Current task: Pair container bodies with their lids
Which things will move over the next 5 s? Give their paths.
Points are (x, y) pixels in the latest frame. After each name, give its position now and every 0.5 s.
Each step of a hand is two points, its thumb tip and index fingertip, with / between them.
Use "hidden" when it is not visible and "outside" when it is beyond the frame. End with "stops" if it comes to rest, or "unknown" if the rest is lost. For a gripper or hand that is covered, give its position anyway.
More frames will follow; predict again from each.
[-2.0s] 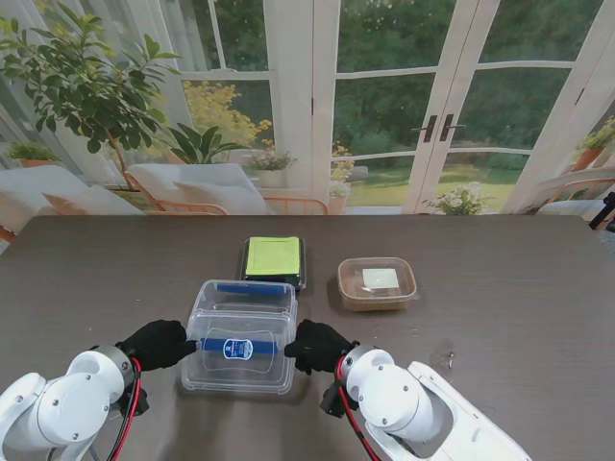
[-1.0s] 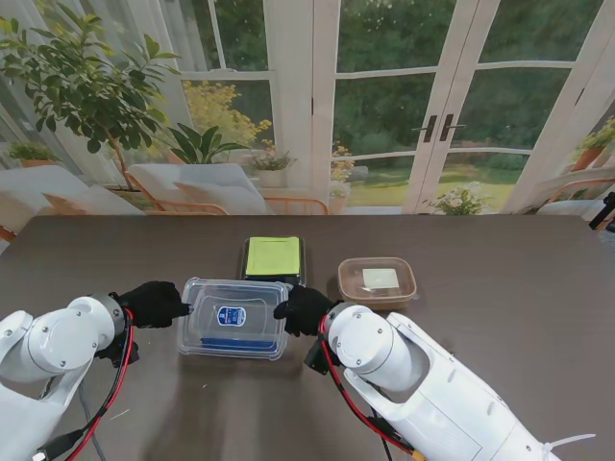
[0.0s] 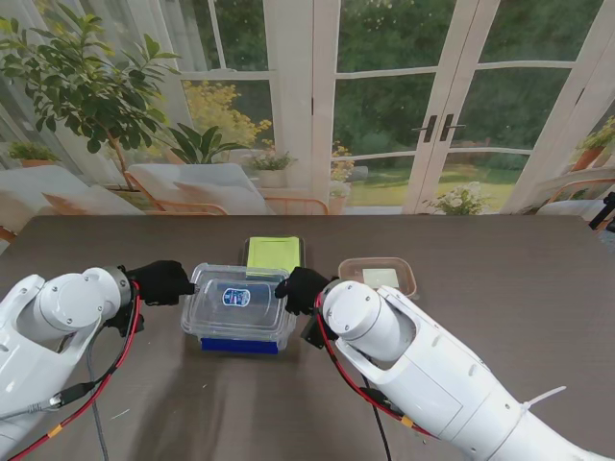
left black-gloved robot hand: (197, 288)/(186, 287) (202, 289)/(190, 289) (206, 291)/(194, 291) (208, 296)/(195, 295) (209, 296)/(195, 295) (209, 297)/(195, 296) (207, 299)/(194, 298) (206, 302)/(193, 300) (204, 304)/(192, 302) stops
right black-gloved robot hand: (276, 292)/(287, 287) (278, 291)/(289, 287) (280, 293)/(291, 289) (280, 295)/(291, 291) (280, 297)/(292, 292) (281, 297)/(292, 292) stops

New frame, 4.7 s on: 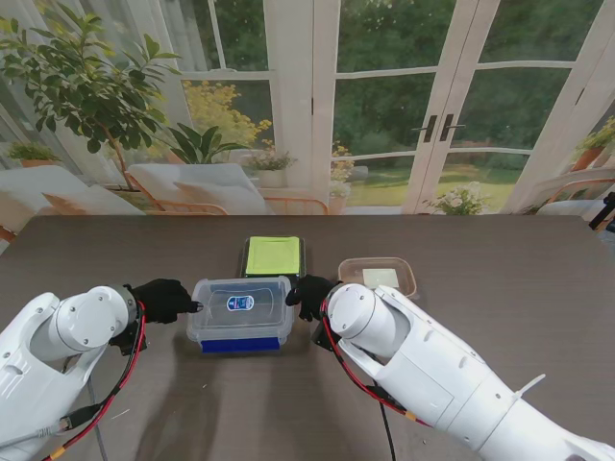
left black-gloved robot hand: (202, 306)/(190, 303) (200, 308)/(190, 304) (199, 310)/(189, 305) (197, 312)/(188, 306) (192, 315)/(185, 310) (188, 303)/(181, 301) (200, 280)/(195, 278) (211, 276)/(210, 272) (218, 281)/(217, 277) (216, 294)/(213, 288) (214, 305)/(209, 296)
right black-gloved robot hand: (286, 302)/(295, 295) (284, 299)/(289, 291) (281, 296)/(284, 288) (277, 297)/(277, 288) (272, 306)/(268, 300) (271, 303)/(266, 298) (277, 301)/(275, 290) (290, 318)/(291, 298) (286, 337)/(287, 323) (282, 347)/(283, 335) (278, 344)/(279, 333)

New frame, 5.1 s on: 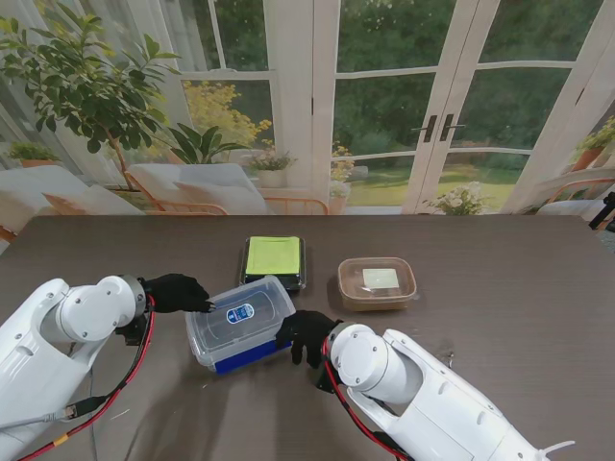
clear plastic lid with blue label: (241, 318) (245, 322) (247, 326) (249, 330) (248, 330) (247, 330) (247, 331) (248, 334) (250, 337) stops
clear container body with blue latches: (242, 327) (246, 330) (248, 334) (250, 338) (249, 338) (248, 338) (248, 339) (249, 341) (251, 344) stops
left black-gloved robot hand: (214, 307)/(209, 298) (219, 320)/(208, 309) (226, 327)/(216, 316) (234, 334)/(224, 323) (231, 326)/(223, 317) (227, 319)/(220, 314) (225, 329)/(215, 321) (228, 341)/(213, 328) (232, 346)/(216, 331) (236, 346)/(219, 331) (239, 344)/(222, 328)
right black-gloved robot hand: (278, 344)/(279, 333) (281, 342)/(283, 330) (283, 338)/(287, 327) (286, 334)/(292, 323) (285, 336)/(292, 324) (284, 338)/(291, 326) (284, 338)/(291, 326) (285, 337)/(291, 325) (285, 334)/(292, 323) (283, 330)/(292, 320) (284, 328)/(293, 318)

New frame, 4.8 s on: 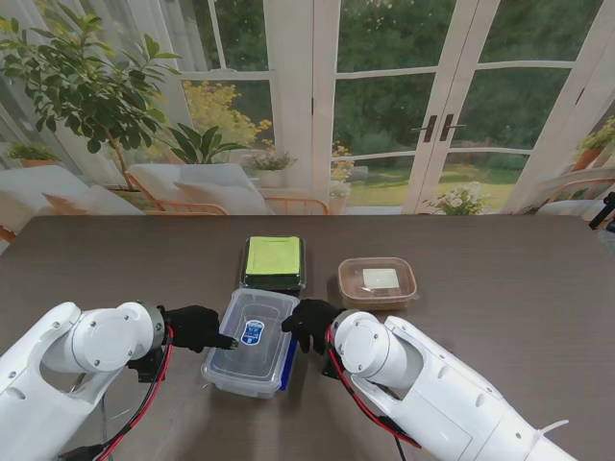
left black-gloved robot hand: (237, 344)/(220, 329) (242, 345)/(225, 327) (243, 345)/(227, 326) (238, 343)/(225, 325) (240, 335)/(230, 321) (245, 331)/(234, 319) (243, 327)/(232, 317) (237, 329)/(225, 319) (233, 330)/(220, 319) (241, 331)/(227, 318) (239, 332)/(226, 319)
right black-gloved robot hand: (283, 328)/(292, 318) (286, 328)/(295, 318) (287, 329)/(298, 318) (291, 324)/(300, 313) (292, 311)/(299, 302) (294, 314)/(301, 304) stops

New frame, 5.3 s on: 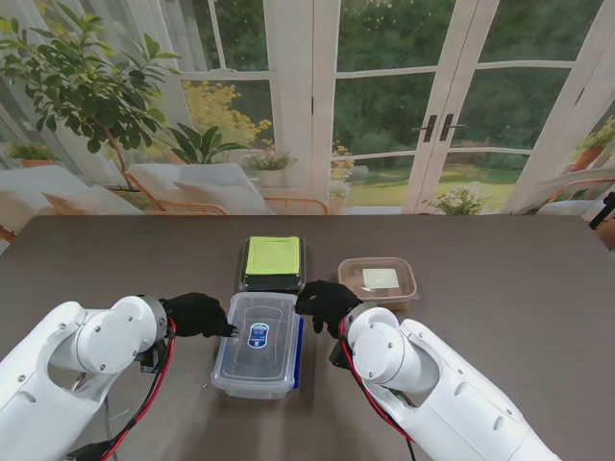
left black-gloved robot hand: (237, 332)/(226, 319) (232, 319)/(223, 315) (225, 320)/(216, 317) (223, 318)/(215, 316) (226, 313)/(219, 313) (227, 313)/(221, 315) (229, 314)/(221, 317) (228, 316)/(220, 318) (229, 316)/(219, 319) (229, 313)/(220, 317) (230, 311)/(220, 317)
right black-gloved robot hand: (296, 310)/(299, 299) (276, 322)/(276, 309) (259, 339)/(259, 309) (250, 348)/(250, 307) (251, 346)/(250, 306) (254, 350)/(252, 308) (257, 352)/(255, 310) (258, 354)/(256, 311) (259, 357)/(256, 312) stops

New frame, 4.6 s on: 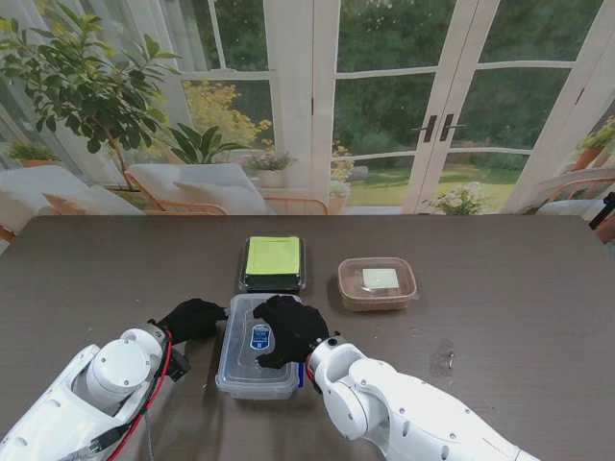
left black-gloved robot hand: (229, 312)/(220, 317) (230, 310)/(221, 317) (232, 308)/(221, 318) (230, 309)/(222, 320) (229, 308)/(225, 320) (229, 304)/(224, 316) (236, 303)/(228, 316) (239, 300)/(229, 313) (234, 299)/(229, 314) (226, 295)/(229, 313) (223, 290)/(229, 312)

